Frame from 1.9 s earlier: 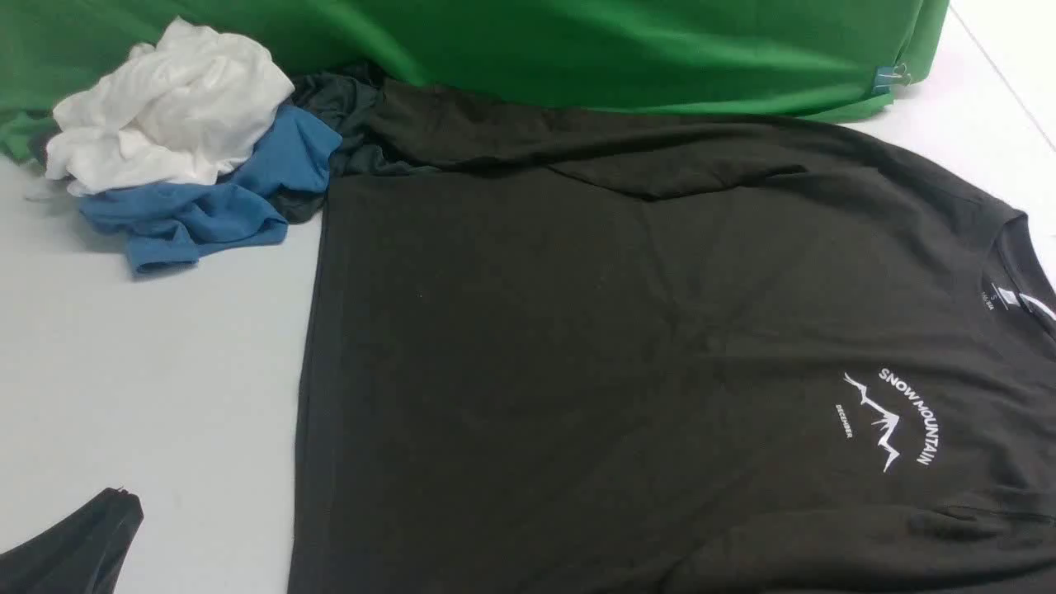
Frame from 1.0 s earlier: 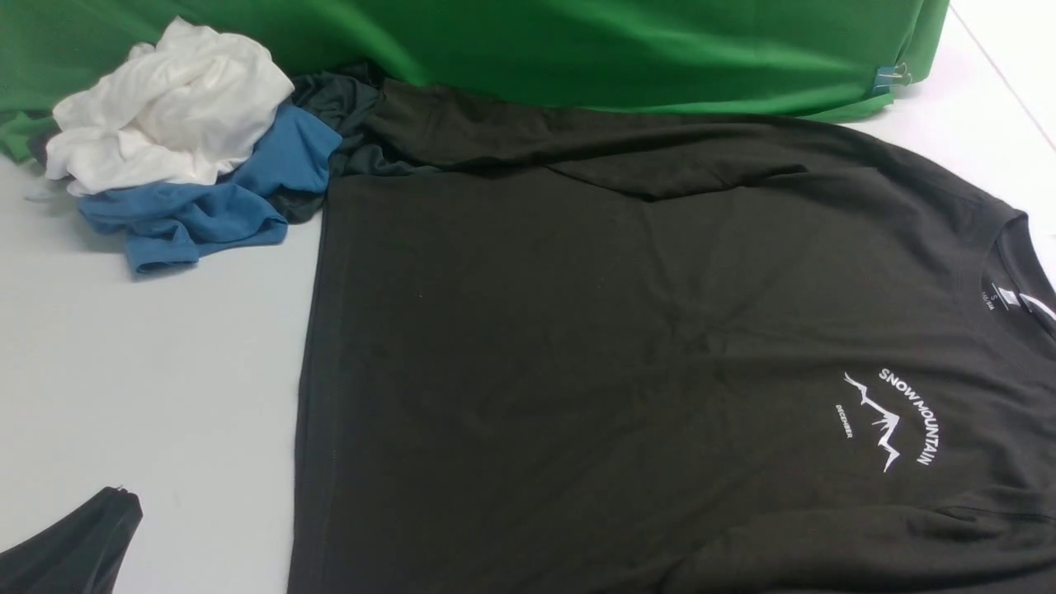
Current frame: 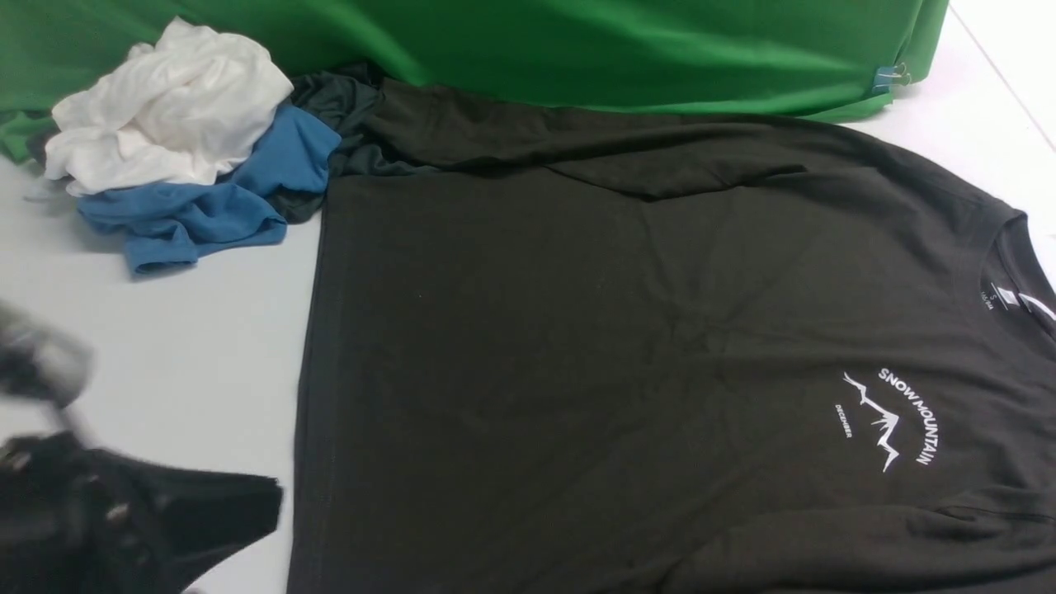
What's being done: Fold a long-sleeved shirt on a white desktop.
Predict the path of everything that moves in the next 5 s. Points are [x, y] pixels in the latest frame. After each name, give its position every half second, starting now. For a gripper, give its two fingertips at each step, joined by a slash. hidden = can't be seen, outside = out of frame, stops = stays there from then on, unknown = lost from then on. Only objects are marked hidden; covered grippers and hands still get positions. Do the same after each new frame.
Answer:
robot's left gripper: [263, 500]/[266, 502] outside outside outside outside outside outside outside outside [418, 525]/[421, 530] [425, 418]/[429, 421]
robot's right gripper: outside outside outside outside [953, 357]/[974, 347] [1007, 398]/[1029, 385] outside outside/[956, 586] outside [890, 512]/[890, 507] [840, 424]/[841, 420]

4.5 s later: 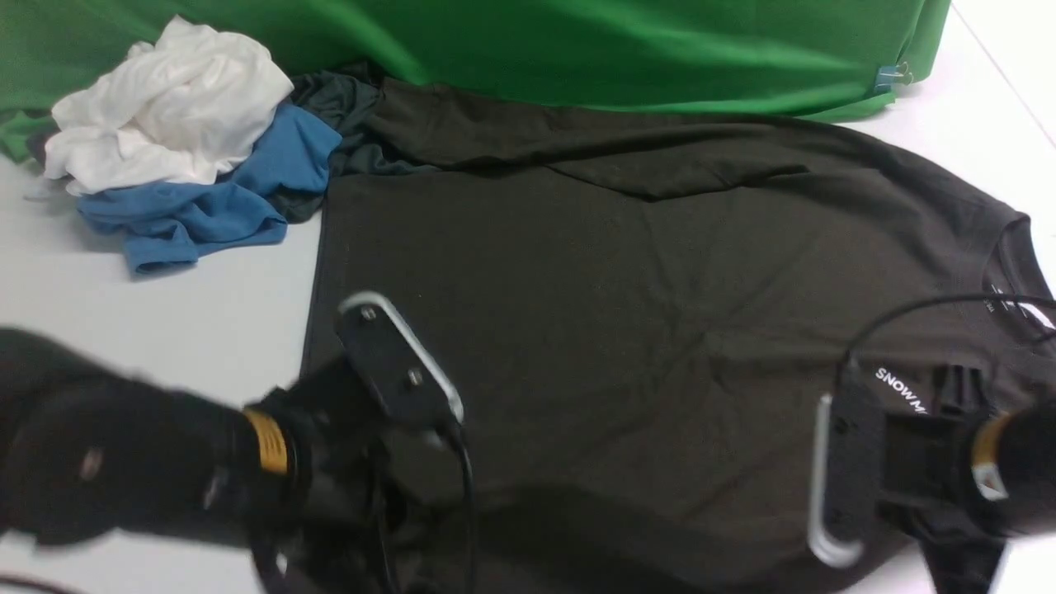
robot's left gripper: [418, 525]/[421, 530] [425, 418]/[429, 421] [412, 404]/[419, 410] [394, 300]/[417, 343] [428, 401]/[430, 403] [396, 367]/[398, 369] [344, 355]/[346, 356] [343, 308]/[371, 345] [367, 368]/[379, 398] [353, 356]/[354, 360] [324, 342]/[338, 368]
robot's right gripper: [890, 512]/[890, 507] [840, 424]/[841, 420] [820, 406]/[825, 394] [816, 370]/[851, 336] [758, 394]/[772, 383] [704, 466]/[707, 463] [707, 469]/[710, 466] [696, 458]/[702, 452] [694, 459]/[702, 450] [693, 459]/[702, 449] [723, 480]/[772, 438]

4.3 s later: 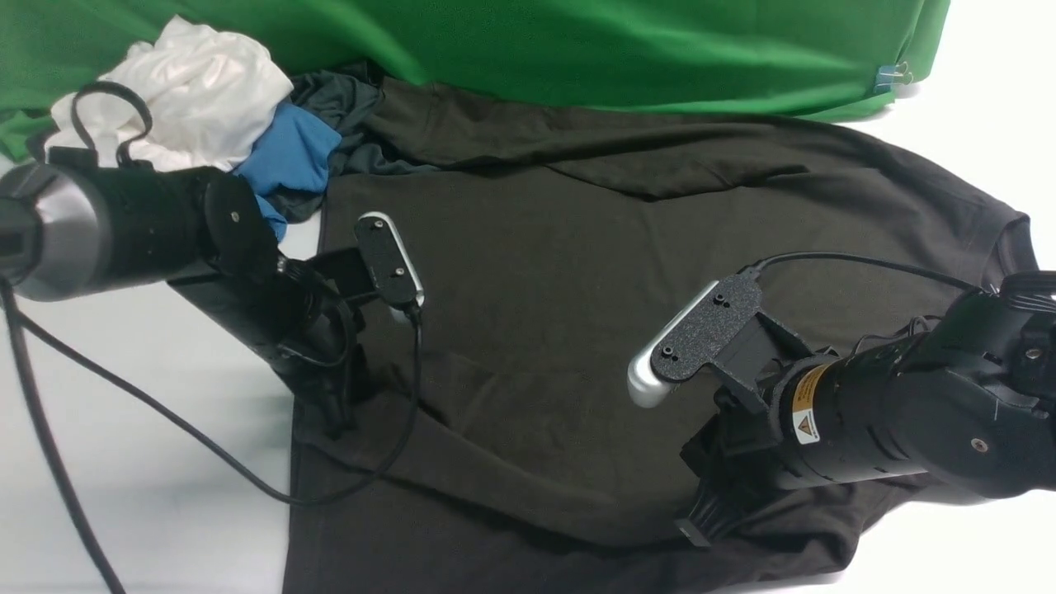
black long-sleeved shirt: [648, 346] [649, 350] [650, 354] [651, 358] [652, 361] [652, 365] [653, 369] [654, 372] [655, 376] stops
robot's left gripper: [364, 388]/[366, 392] [335, 353]/[337, 357] [310, 306]/[356, 346] [375, 499]/[377, 502] [322, 589]/[324, 592] outside outside [400, 385]/[403, 386] [353, 196]/[356, 197] [359, 200]/[361, 201] [350, 198]/[352, 199]
robot's right gripper: [694, 459]/[702, 450] [690, 462]/[705, 446] [811, 540]/[867, 504] [820, 559]/[860, 543] outside outside [798, 519]/[866, 501] [787, 184]/[813, 176] [753, 147]/[796, 127] [715, 181]/[750, 164] [725, 173]/[728, 172]

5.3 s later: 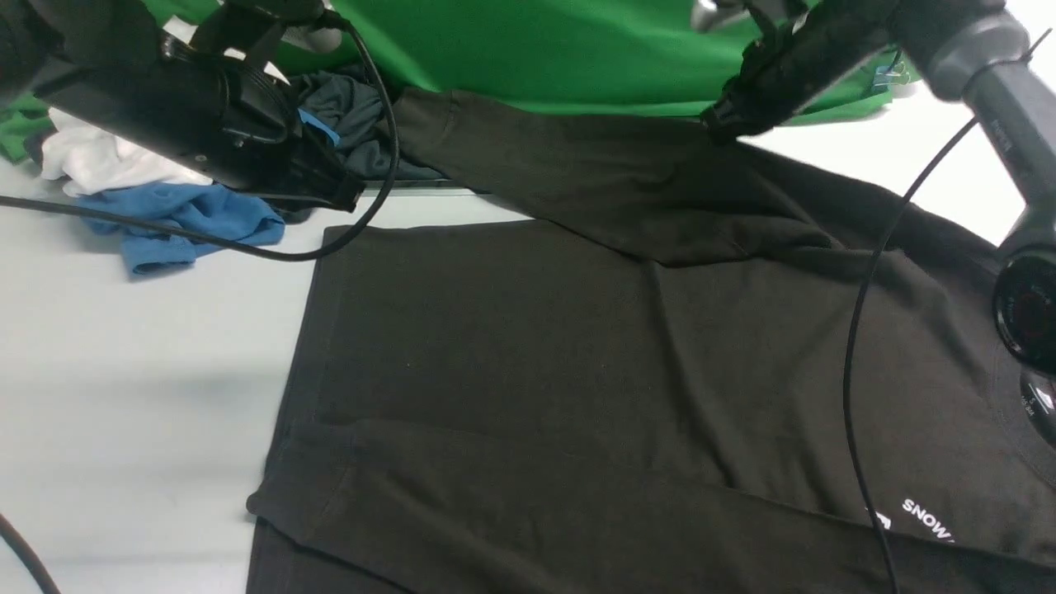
robot's left gripper: [345, 193]/[347, 194] [342, 174]/[344, 175] [344, 175]/[346, 176] [364, 213]/[366, 214] [364, 215]/[366, 216] [397, 80]/[399, 81] [408, 68]/[451, 87] [443, 126]/[456, 133] [448, 92]/[449, 93] [440, 97]/[474, 121] [466, 138]/[471, 141]
robot's right gripper: [717, 134]/[719, 133] [712, 236]/[715, 234] [665, 171]/[704, 142] [593, 177]/[632, 156] [600, 186]/[610, 180] [595, 156]/[596, 155] [598, 192]/[600, 191] [610, 193]/[612, 192] [637, 174]/[639, 172] stops

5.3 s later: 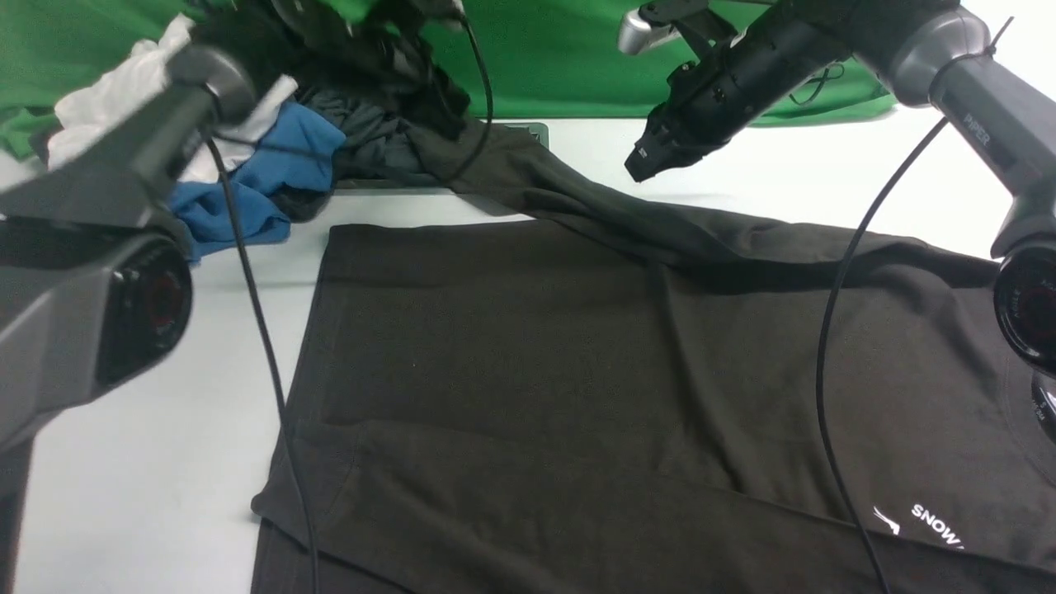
robot's left gripper: [461, 102]/[462, 103] [457, 116]/[458, 117] [459, 135]/[463, 138] [454, 139]/[457, 142] [452, 142]/[455, 146] [436, 127]/[440, 130] [500, 86]/[523, 105] [518, 146]/[555, 165] [523, 165]/[527, 167] [496, 127]/[498, 129] [451, 193]/[453, 195]
robot's right gripper: [635, 168]/[637, 166] [615, 136]/[648, 121] [597, 205]/[621, 190] [597, 181]/[598, 180] [581, 166]/[582, 165] [573, 219]/[575, 218] [562, 282]/[581, 263] [619, 224]/[634, 216] [619, 222]/[633, 214] [619, 222]/[633, 214] [653, 189]/[669, 182]

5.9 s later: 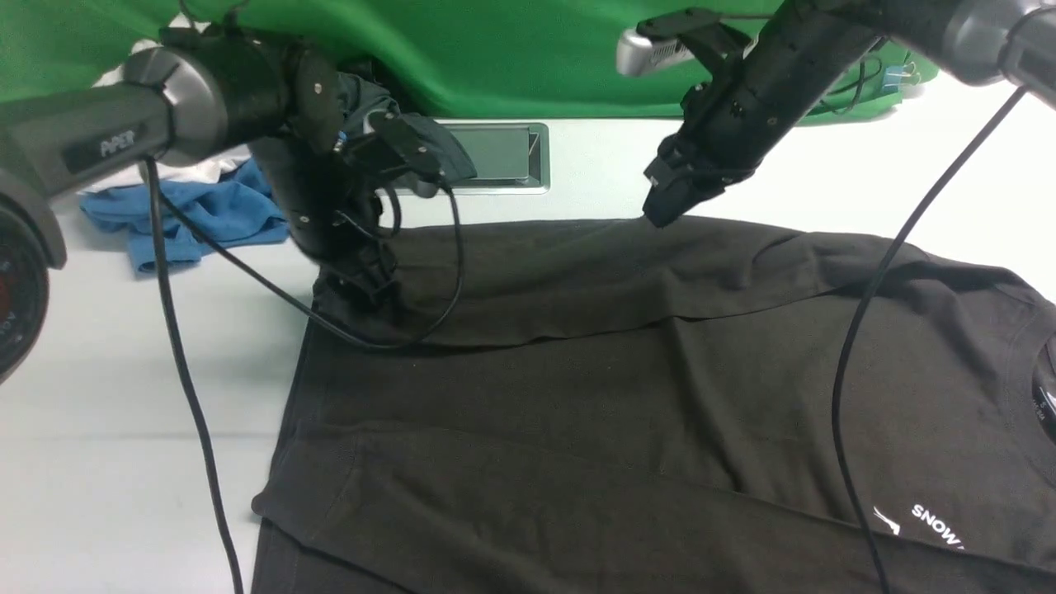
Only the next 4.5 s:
robot's left gripper: [352, 279]/[373, 306] [337, 242]/[359, 264] [395, 273]/[396, 274] [405, 332]/[406, 333] [451, 364]/[452, 366] outside outside outside outside outside
robot's right gripper: [653, 213]/[668, 206] [704, 214]/[721, 204] [743, 249]/[762, 240] [854, 275]/[872, 265] [931, 363]/[950, 351] [889, 431]/[892, 428] [841, 447]/[843, 443] [832, 426]/[835, 421] [890, 502]/[895, 492] outside

